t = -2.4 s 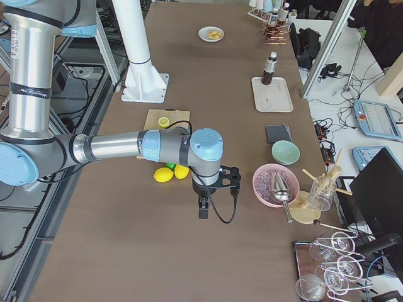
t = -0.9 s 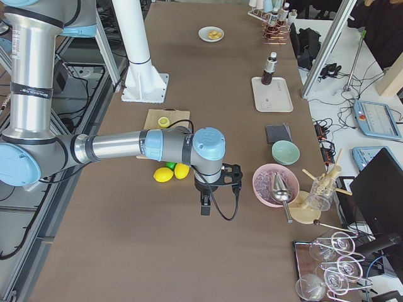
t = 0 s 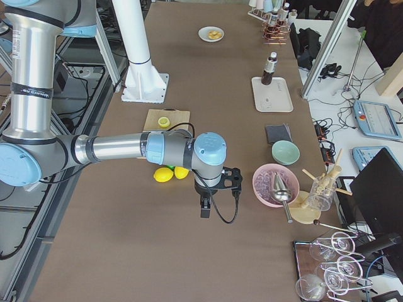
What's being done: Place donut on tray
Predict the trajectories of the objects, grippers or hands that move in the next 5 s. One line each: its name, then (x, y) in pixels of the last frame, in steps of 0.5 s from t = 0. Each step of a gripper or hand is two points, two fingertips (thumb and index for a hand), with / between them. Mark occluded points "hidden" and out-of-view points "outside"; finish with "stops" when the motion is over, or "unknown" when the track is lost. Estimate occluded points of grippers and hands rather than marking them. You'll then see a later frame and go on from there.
robot's left gripper: outside outside/(219, 0) outside/(218, 2) outside/(218, 2) (220, 2)/(218, 7) (219, 13)/(217, 17) (216, 22)/(214, 26) (216, 24)/(214, 28) (216, 26)/(214, 29) (217, 28)/(215, 31) (215, 31)/(215, 31)

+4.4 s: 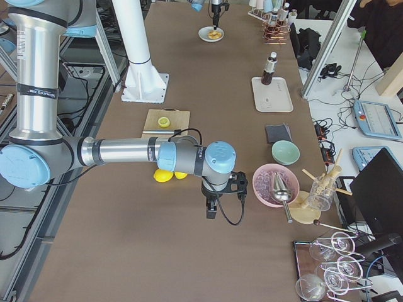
white plate: (211, 34) (214, 34) (216, 34) (219, 34) (227, 42) (231, 51) (223, 64) (222, 67) (223, 69) stops
golden donut: (215, 35) (217, 34) (219, 34) (222, 35) (230, 42) (235, 51) (227, 63) (227, 66) (227, 68) stops
robot's left gripper: (217, 28)/(215, 31) (216, 30)/(215, 31) (215, 31)/(215, 31) (221, 30)/(221, 30) (234, 36)/(234, 36) (230, 44)/(230, 44) (221, 55)/(221, 55) (218, 59)/(218, 59) stops
robot's right gripper: (209, 191)/(209, 214) (210, 190)/(210, 213) (212, 186)/(212, 208) (218, 176)/(219, 199) (230, 150)/(231, 171) (233, 132)/(233, 151) (233, 121)/(233, 138) (231, 97)/(230, 113) (222, 81)/(221, 95) (218, 73)/(216, 86) (219, 74)/(217, 84)

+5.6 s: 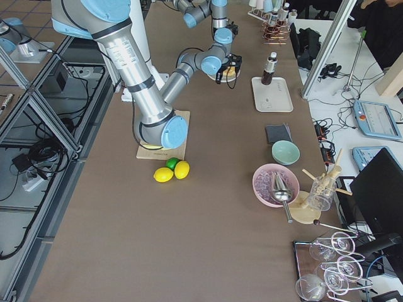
white plate: (224, 71) (224, 71) (224, 70) (225, 73) (229, 78) (243, 79) (257, 80) (266, 84) (270, 88) (271, 91) (273, 94)
golden donut: (228, 70) (228, 70) (229, 70) (230, 74) (230, 78) hidden hidden (275, 87) (275, 89) (277, 92) (278, 95)
human hand: (366, 5)/(362, 8) (366, 5)/(362, 7) (366, 5)/(362, 7) (366, 4)/(361, 7) (366, 4)/(361, 7) (366, 4)/(361, 7) (366, 4)/(361, 6) (366, 4)/(361, 7) (366, 10)/(361, 13) (367, 19)/(360, 23) (368, 29)/(359, 33)
robot's left gripper: (220, 61)/(220, 61) (220, 61)/(220, 61) (220, 61)/(220, 61) (220, 57)/(222, 62) (223, 55)/(225, 60) (226, 53)/(227, 59) (228, 52)/(230, 57) (229, 51)/(231, 56) (233, 40)/(235, 46) (237, 19)/(237, 25) (238, 8)/(237, 15)
robot's right gripper: (220, 78)/(219, 84) (220, 81)/(219, 82) (220, 80)/(219, 81) (221, 81)/(221, 81) (224, 90)/(224, 90) (240, 97)/(240, 97) (253, 95)/(253, 96) (261, 92)/(261, 93) (259, 98)/(259, 99) (259, 100)/(259, 100) (263, 103)/(263, 104)

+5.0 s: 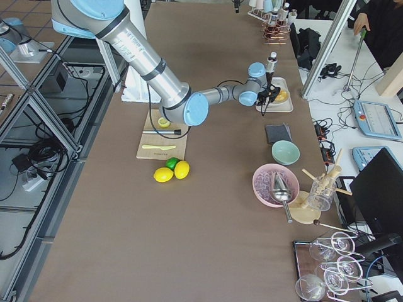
pink bowl of ice: (276, 185) (276, 185) (276, 185) (277, 187) (278, 190) stops
metal scoop: (281, 194) (281, 194) (281, 194) (283, 196) (285, 198) stops
metal rod with green handle: (355, 60) (356, 61) (356, 62) (356, 62) (356, 62) (356, 62) (356, 62) (356, 62) (356, 61) (354, 57) (352, 53)
human hand: (368, 30)/(359, 33) (369, 33)/(360, 38) (369, 37)/(361, 43) (369, 38)/(361, 43) (369, 38)/(361, 43) (370, 38)/(361, 43) (370, 38)/(361, 43) (370, 38)/(361, 43) (369, 35)/(361, 42) (365, 28)/(358, 35) (362, 21)/(355, 29)
robot's left gripper: (238, 8)/(237, 14) (239, 6)/(238, 13) (240, 6)/(238, 12) (241, 1)/(239, 7) outside/(239, 2) outside/(239, 2) outside/(239, 1) outside outside outside outside
robot's right gripper: (264, 104)/(264, 104) (266, 104)/(265, 104) (271, 95)/(265, 103) (269, 112)/(261, 124) (262, 157)/(257, 172) (248, 146)/(241, 162) (225, 168)/(222, 186) (217, 204)/(219, 226) (216, 218)/(218, 242) (217, 218)/(217, 243) (222, 213)/(223, 238)

